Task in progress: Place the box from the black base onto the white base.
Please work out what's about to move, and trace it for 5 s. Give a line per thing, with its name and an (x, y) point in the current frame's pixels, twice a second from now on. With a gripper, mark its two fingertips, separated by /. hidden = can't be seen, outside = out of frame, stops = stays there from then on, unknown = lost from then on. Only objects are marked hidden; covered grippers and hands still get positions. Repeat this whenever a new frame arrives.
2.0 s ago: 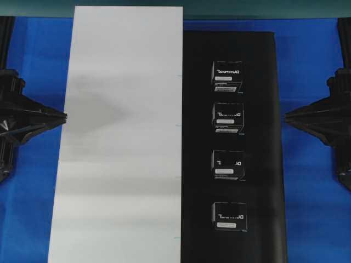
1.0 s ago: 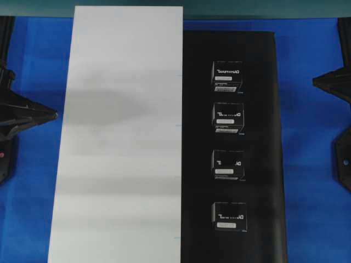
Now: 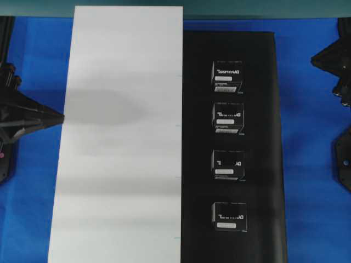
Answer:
robot's left gripper: (49, 108)/(49, 108) (48, 108)/(48, 108) (48, 108)/(48, 108) (49, 108)/(49, 109) (52, 109)/(52, 109) (58, 110)/(58, 110) (65, 112)/(65, 112) stops
robot's right gripper: (311, 65)/(313, 59) (292, 69)/(292, 64) (277, 60)/(277, 56) (269, 69)/(268, 53) (255, 91)/(255, 57) (252, 94)/(253, 60) (244, 92)/(244, 58) (240, 94)/(240, 60) (231, 94)/(231, 60) (225, 94)/(224, 60) (225, 92)/(225, 63)

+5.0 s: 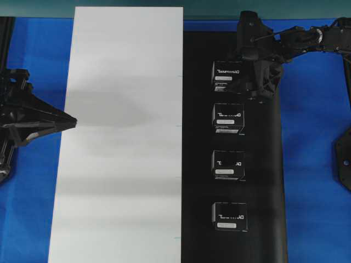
black Dynamixel box: (227, 76) (227, 76) (226, 77) (228, 74) (224, 65) (212, 58) (199, 52) (188, 48) (183, 48) (180, 47) (169, 50)
robot's left gripper: (65, 112)/(64, 112) (64, 113)/(64, 113) (64, 113)/(64, 113) (64, 114)/(64, 114) (64, 114)/(64, 114) (64, 114)/(64, 115) (65, 117)/(65, 117) (58, 117)/(58, 117) (57, 117)/(57, 117) (54, 120)/(54, 120) (52, 119)/(52, 119)
robot's right gripper: (225, 92)/(225, 63) (225, 92)/(224, 67) (224, 91)/(224, 70) (227, 89)/(225, 67) (224, 81)/(221, 58) (215, 64)/(213, 41) (197, 59)/(195, 35) (188, 62)/(187, 38) (182, 63)/(181, 39) (179, 60)/(179, 36) (167, 65)/(166, 40)

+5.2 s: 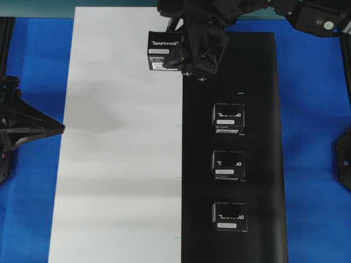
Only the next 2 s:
robot's right gripper: (164, 65)/(164, 41) (165, 69)/(166, 45) (166, 68)/(167, 44) (167, 78)/(168, 42) (165, 76)/(166, 39)

